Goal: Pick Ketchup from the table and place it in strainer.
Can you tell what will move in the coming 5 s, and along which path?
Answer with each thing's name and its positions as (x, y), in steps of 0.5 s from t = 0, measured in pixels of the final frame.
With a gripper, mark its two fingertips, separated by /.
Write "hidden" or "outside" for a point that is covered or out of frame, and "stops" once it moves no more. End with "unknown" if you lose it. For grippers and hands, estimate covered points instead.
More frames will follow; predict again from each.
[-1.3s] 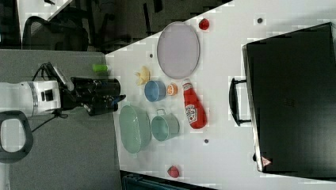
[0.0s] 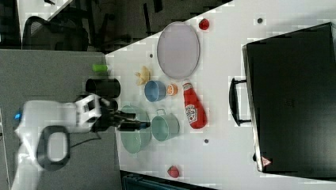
red ketchup bottle: (194, 107) (194, 107) (194, 107) (193, 107) (192, 105) (185, 104) (152, 103) (109, 106) (112, 116) (115, 126) (122, 128)
robot gripper: (150, 125)/(137, 117) (164, 118)/(154, 113) (178, 111)/(170, 110) (196, 115)/(191, 112) (200, 116)/(194, 113) (195, 115)/(189, 113) (163, 116)/(157, 115) (121, 119)/(114, 121) (122, 128)/(117, 129) (123, 138)/(119, 138) (121, 131)/(115, 133)

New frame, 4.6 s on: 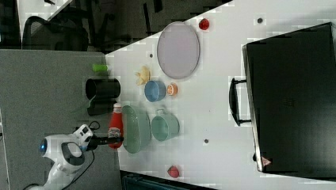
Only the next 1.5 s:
red ketchup bottle: (116, 128) (123, 128) (131, 129) (134, 129)
robot gripper: (123, 139)/(120, 139) (120, 130)/(115, 132) (117, 122)/(110, 125) (124, 117)/(114, 122)

